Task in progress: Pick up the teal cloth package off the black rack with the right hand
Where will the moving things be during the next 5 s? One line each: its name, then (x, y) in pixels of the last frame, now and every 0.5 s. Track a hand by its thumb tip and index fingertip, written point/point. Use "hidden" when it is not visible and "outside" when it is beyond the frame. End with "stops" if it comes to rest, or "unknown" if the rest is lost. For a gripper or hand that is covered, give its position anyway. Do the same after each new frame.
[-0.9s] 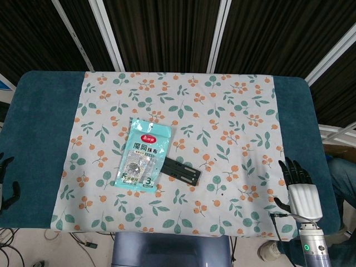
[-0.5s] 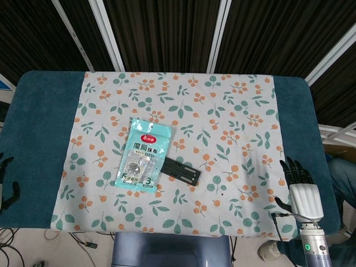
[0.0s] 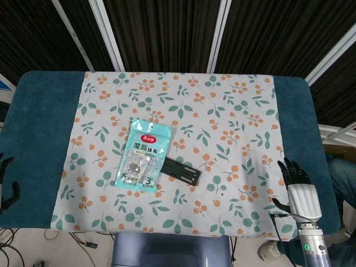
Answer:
teal cloth package: (144, 155) (144, 155) (144, 155) (144, 155) (144, 155) (143, 155) (141, 154) (142, 156) (145, 161) (149, 161) (168, 139)
right robot hand: (273, 199)/(278, 161) (251, 194)/(246, 157) (215, 177)/(197, 146) (182, 177)/(161, 145) (161, 179)/(139, 158) (152, 177)/(129, 159) (147, 176)/(124, 160) (146, 177)/(127, 164) (146, 177)/(131, 167) (148, 174)/(135, 166) (163, 153)/(155, 138)

